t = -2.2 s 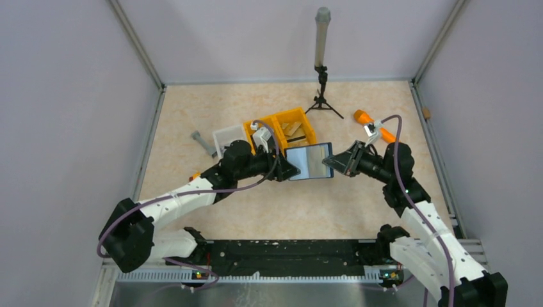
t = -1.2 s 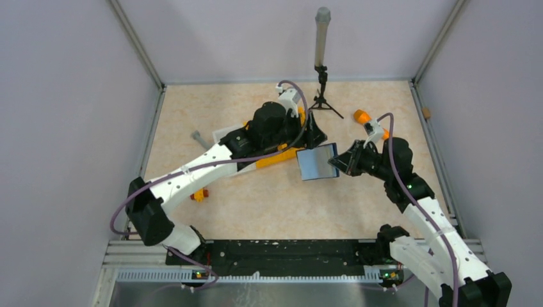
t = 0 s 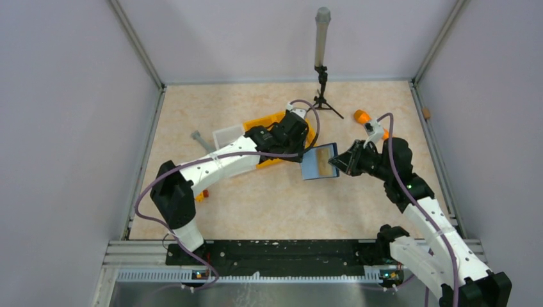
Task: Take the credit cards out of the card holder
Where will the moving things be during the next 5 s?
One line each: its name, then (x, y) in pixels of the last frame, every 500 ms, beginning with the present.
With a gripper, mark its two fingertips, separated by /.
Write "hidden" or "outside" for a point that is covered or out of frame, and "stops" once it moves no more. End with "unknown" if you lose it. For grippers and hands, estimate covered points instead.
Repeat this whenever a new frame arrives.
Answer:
blue card holder: (319, 162) (314, 169) (307, 169) (303, 168) stops
gold credit card: (324, 162) (320, 168) (314, 169) (311, 168) stops
robot's left gripper: (292, 155)/(301, 157) (277, 168)/(284, 169) (296, 168)/(301, 168) (302, 167)/(306, 167) (303, 166)/(305, 166) (303, 165)/(304, 165) (303, 165)/(303, 165) (299, 164)/(299, 164) (298, 167)/(299, 167) (302, 169)/(303, 169) (303, 167)/(303, 167)
robot's right gripper: (330, 160)/(331, 160) (326, 166)/(327, 166) (320, 168)/(320, 169) (318, 166)/(318, 166) stops

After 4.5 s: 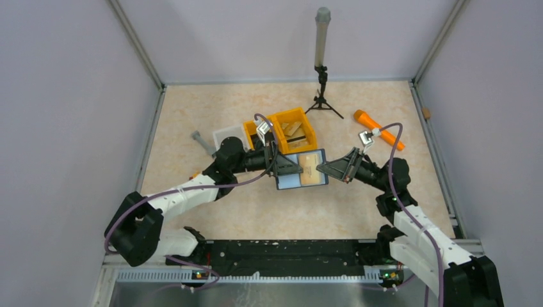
blue card holder: (301, 169) (300, 168) (300, 169) (300, 169) (300, 167) (300, 167) (301, 166) (314, 158) (340, 152) (356, 153) (364, 153)
gold credit card: (311, 169) (310, 167) (309, 168) (309, 168) (308, 167) (306, 167) (301, 167) (284, 162) (281, 140) hidden hidden
gold card with black stripe: hidden hidden hidden hidden hidden hidden (312, 166) (323, 158) (346, 153) (361, 155) (369, 155)
robot's left gripper: (302, 169)/(303, 169) (303, 167)/(304, 167) (306, 168)/(306, 168) (304, 169)/(304, 169) (302, 167)/(302, 167) (300, 167)/(300, 167) (296, 166)/(296, 166) (279, 166)/(279, 166) (282, 141)/(282, 141) (290, 116)/(290, 116) (294, 119)/(294, 119)
robot's right gripper: (317, 166)/(317, 166) (317, 165)/(317, 165) (317, 166)/(317, 166) (317, 167)/(317, 167) (317, 164)/(317, 164) (317, 164)/(317, 164) (318, 164)/(318, 164) (322, 161)/(322, 162) (350, 152)/(350, 152) (365, 155)/(366, 155) (372, 156)/(372, 156)

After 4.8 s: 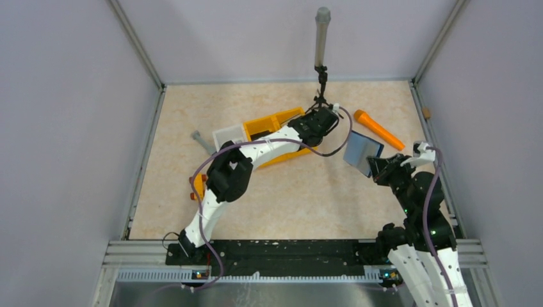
blue card holder: (363, 153) (367, 153) (371, 153) (351, 156) (331, 160) (313, 164) (309, 164) (307, 165) (303, 164) stops
gold card with black stripe: (367, 155) (371, 155) (375, 155) (357, 158) (338, 161) (322, 164) (318, 164) (316, 165) (312, 163) stops
robot's left gripper: (292, 122)/(292, 122) (296, 121)/(296, 121) (293, 136)/(296, 141) (294, 129)/(302, 138) (282, 143)/(302, 153) (290, 159)/(299, 167) (292, 160)/(301, 167) (297, 165)/(299, 168) (299, 165)/(299, 165) (299, 164)/(300, 166) (303, 163)/(311, 169)
robot's right gripper: (371, 156)/(371, 156) (372, 156)/(373, 156) (378, 157)/(378, 157) (375, 157)/(376, 157) (347, 159)/(348, 159) (326, 162)/(326, 162) (324, 163)/(324, 163) (322, 164)/(322, 164) (315, 161)/(315, 161) stops

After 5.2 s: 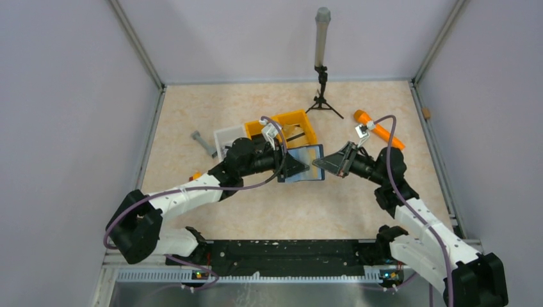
blue card holder: (300, 163) (301, 166) (307, 164) (318, 161) (320, 164) (316, 162) (304, 163) (298, 163) stops
gold card with black stripe: (311, 163) (310, 166) (315, 164) (325, 160) (326, 163) (322, 162) (311, 164) (307, 164) stops
robot's left gripper: (305, 164)/(309, 167) (300, 166)/(303, 168) (281, 158)/(292, 162) (301, 162)/(314, 169) (322, 163)/(332, 168) (306, 167)/(313, 170) (299, 163)/(303, 165) (297, 164)/(301, 164) stops
robot's right gripper: (313, 161)/(313, 161) (315, 164)/(315, 164) (320, 161)/(320, 161) (329, 159)/(330, 159) (329, 162)/(330, 162) (327, 157)/(327, 157) (314, 161)/(314, 161) (310, 161)/(310, 161) stops

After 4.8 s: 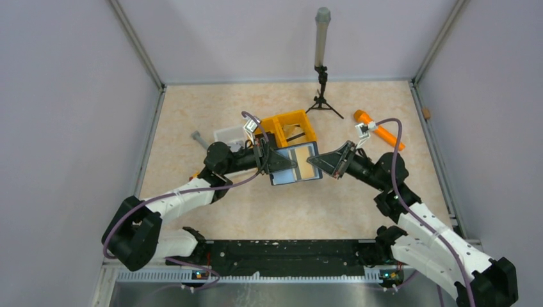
blue card holder: (295, 164) (297, 166) (298, 165) (301, 164) (307, 162) (325, 156) (349, 151) (365, 150) (370, 151) (375, 152) (360, 154)
gold card with black stripe: (303, 163) (305, 165) (301, 165) (298, 165) (295, 164) (292, 149) hidden hidden hidden hidden hidden
robot's left gripper: (297, 164)/(297, 164) (297, 167)/(297, 167) (295, 166)/(295, 166) (292, 166)/(292, 166) (289, 165)/(289, 165) (286, 154)/(286, 154) (286, 137)/(286, 137) (291, 117)/(291, 117) (297, 129)/(297, 129) (295, 130)/(296, 135) (293, 126)/(302, 141)
robot's right gripper: (308, 158)/(308, 158) (311, 161)/(312, 161) (313, 159)/(313, 159) (314, 158)/(314, 158) (320, 156)/(320, 156) (334, 152)/(334, 152) (357, 149)/(358, 149) (376, 150)/(377, 150) (382, 153)/(383, 153) (385, 153)/(386, 153) (381, 154)/(382, 154)

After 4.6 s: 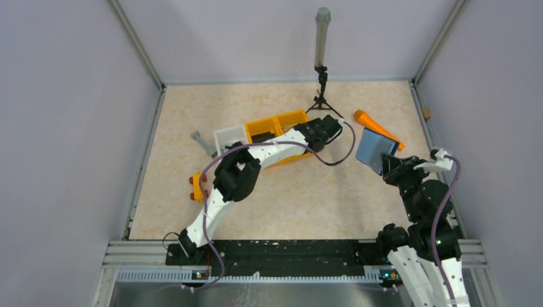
blue card holder: (377, 152) (354, 155) (330, 158) (311, 161) (309, 162) (310, 163) (311, 164) (311, 163) (309, 162) stops
robot's left gripper: (295, 130)/(299, 142) (286, 122)/(301, 139) (272, 153)/(289, 161) (292, 157)/(299, 163) (302, 161)/(302, 161) (304, 161)/(304, 161) (306, 161)/(311, 164) (309, 165)/(312, 167) (303, 165)/(304, 166) (305, 165)/(306, 165) (302, 162)/(302, 162)
robot's right gripper: (385, 153)/(386, 153) (375, 154)/(376, 154) (336, 156)/(336, 156) (326, 156)/(326, 156) (324, 157)/(325, 157) (318, 162)/(319, 162) (316, 166)/(316, 166) (316, 164)/(317, 164) (320, 159)/(322, 159) stops

